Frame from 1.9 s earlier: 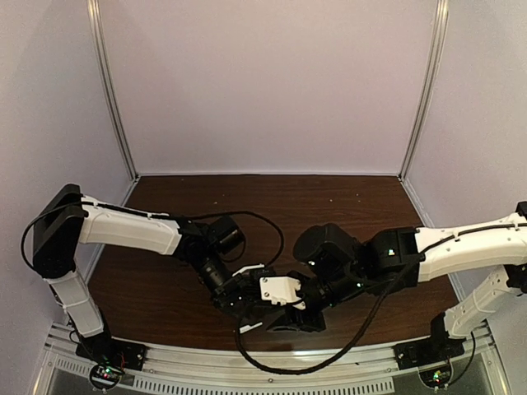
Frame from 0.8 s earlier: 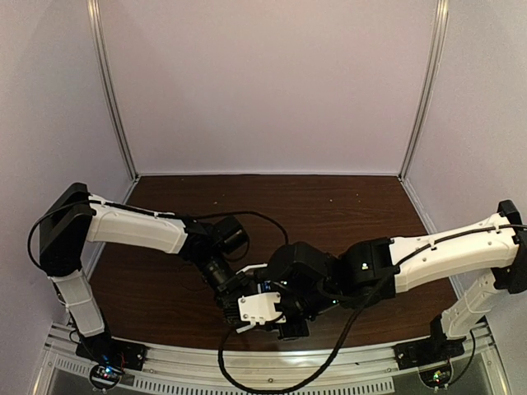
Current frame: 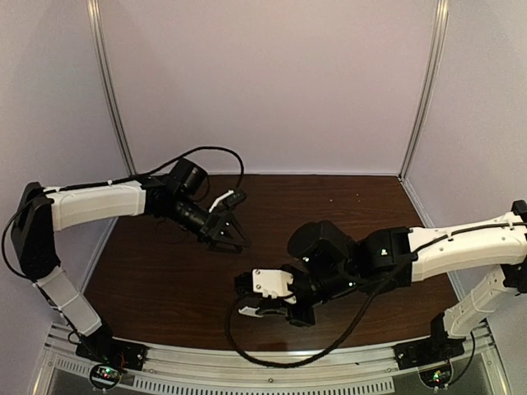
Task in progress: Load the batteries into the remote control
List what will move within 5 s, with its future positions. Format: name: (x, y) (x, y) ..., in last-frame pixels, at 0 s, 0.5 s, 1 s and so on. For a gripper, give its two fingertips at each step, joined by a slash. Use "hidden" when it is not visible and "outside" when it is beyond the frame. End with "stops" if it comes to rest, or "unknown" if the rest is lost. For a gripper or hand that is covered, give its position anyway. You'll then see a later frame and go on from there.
white battery cover: (250, 311) (265, 256) (267, 235) (266, 235) (266, 235) (261, 238) (259, 270) (259, 282) (260, 288) stops
robot's left gripper: (242, 252)/(250, 245) (193, 190)/(212, 200) (237, 220)/(248, 258) (253, 220)/(259, 255) (262, 225)/(265, 249) (257, 230)/(259, 251) (254, 268)/(255, 285) (253, 283)/(255, 299) (256, 283)/(257, 299) stops
robot's right gripper: (258, 311)/(258, 310) (280, 237)/(281, 237) (270, 236)/(270, 236) (270, 237)/(270, 237) (270, 237)/(270, 238) (280, 239)/(281, 245) (290, 254)/(294, 256) (286, 267)/(289, 269) (284, 271)/(284, 271) (283, 272)/(283, 272) (277, 279)/(277, 279)

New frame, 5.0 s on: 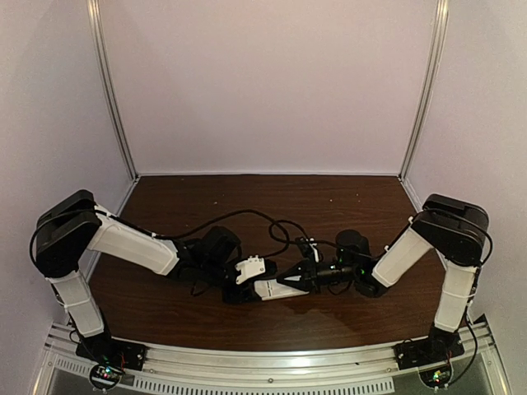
robot's right gripper: (277, 280)/(277, 280) (277, 279)/(277, 279) (277, 278)/(277, 278) (276, 279)/(276, 279) (273, 281)/(273, 281) (273, 282)/(273, 282) (273, 282)/(273, 282) (273, 281)/(273, 281) (274, 284)/(274, 284) (286, 278)/(289, 280) (307, 286)/(314, 288)

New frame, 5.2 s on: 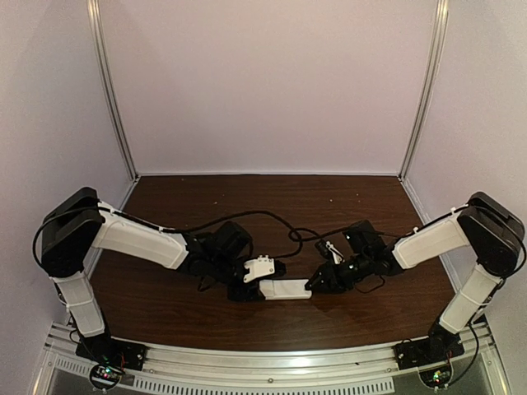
robot's left gripper: (262, 282)/(263, 298) (258, 281)/(259, 297) (259, 280)/(259, 296) (259, 279)/(259, 297) (260, 272)/(261, 302) (248, 252)/(257, 283) (236, 259)/(250, 267) (247, 278)/(255, 280) (253, 278)/(260, 280) (254, 284)/(260, 285) (256, 284)/(263, 286)

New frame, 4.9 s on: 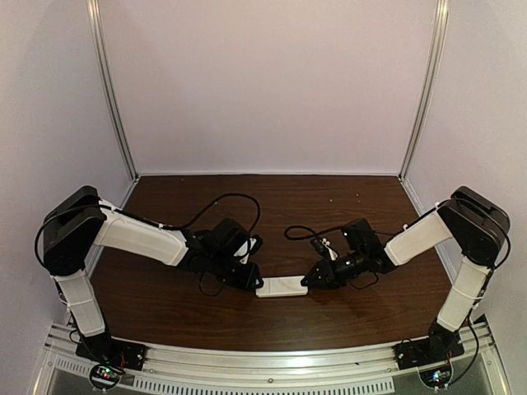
white remote control: (282, 286) (282, 287) (283, 288) (283, 288) (283, 288) (283, 288) (283, 288) (283, 288) (283, 288) (285, 285) (296, 245)
white battery cover: (263, 286) (264, 287) (265, 287) (265, 287) (266, 287) (266, 287) (266, 287) (266, 287) (266, 287) (267, 285) (276, 253)
robot's left gripper: (256, 284)/(263, 286) (258, 284)/(263, 285) (260, 285)/(264, 285) (259, 285)/(265, 286) (258, 293)/(262, 293) (257, 294)/(267, 295) (251, 254)/(274, 273) (280, 244)/(286, 275) (289, 274)/(287, 299) (290, 283)/(288, 299) (302, 237)/(302, 254)
robot's right gripper: (302, 284)/(306, 286) (304, 286)/(307, 288) (304, 287)/(307, 289) (305, 287)/(308, 289) (305, 287)/(308, 289) (305, 285)/(309, 288) (320, 256)/(332, 262) (354, 195)/(375, 196) (358, 207)/(379, 208) (358, 209)/(377, 208) (354, 208)/(366, 202)

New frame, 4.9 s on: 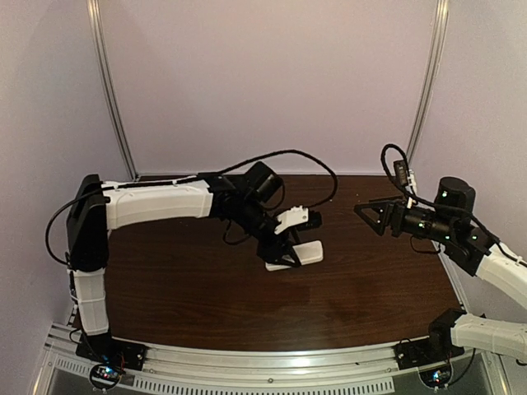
white remote control: (294, 256) (303, 220) (307, 221) (307, 219) (307, 217) (307, 240) (308, 268) (306, 279) (304, 285) stops
white battery cover: (274, 261) (284, 235) (289, 241) (290, 240) hidden hidden hidden hidden hidden hidden hidden
robot's left gripper: (299, 250)/(299, 266) (311, 210)/(307, 229) (314, 213)/(307, 231) (315, 211)/(309, 227) (287, 188)/(284, 215) (244, 187)/(255, 206) (233, 189)/(248, 206) (227, 189)/(245, 205) (201, 185)/(225, 194) (198, 184)/(223, 193) (195, 184)/(220, 193)
robot's right gripper: (355, 208)/(369, 203) (344, 210)/(345, 193) (320, 214)/(319, 192) (314, 210)/(315, 193) (308, 204)/(314, 192) (298, 240)/(311, 232) (295, 265)/(308, 256) (286, 270)/(299, 261) (284, 281)/(296, 271) (283, 284)/(296, 273) (281, 285)/(296, 273)

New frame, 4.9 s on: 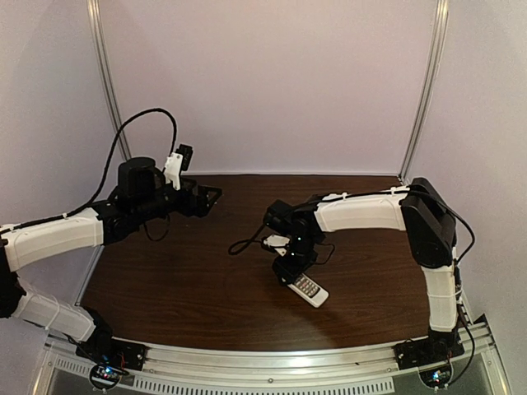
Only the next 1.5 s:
robot's left gripper: (195, 183)/(221, 191) (196, 184)/(222, 191) (206, 158)/(231, 159) (192, 219)/(217, 218)
robot's right gripper: (283, 284)/(296, 273) (273, 287)/(296, 268) (300, 204)/(324, 199) (350, 222)/(371, 225)

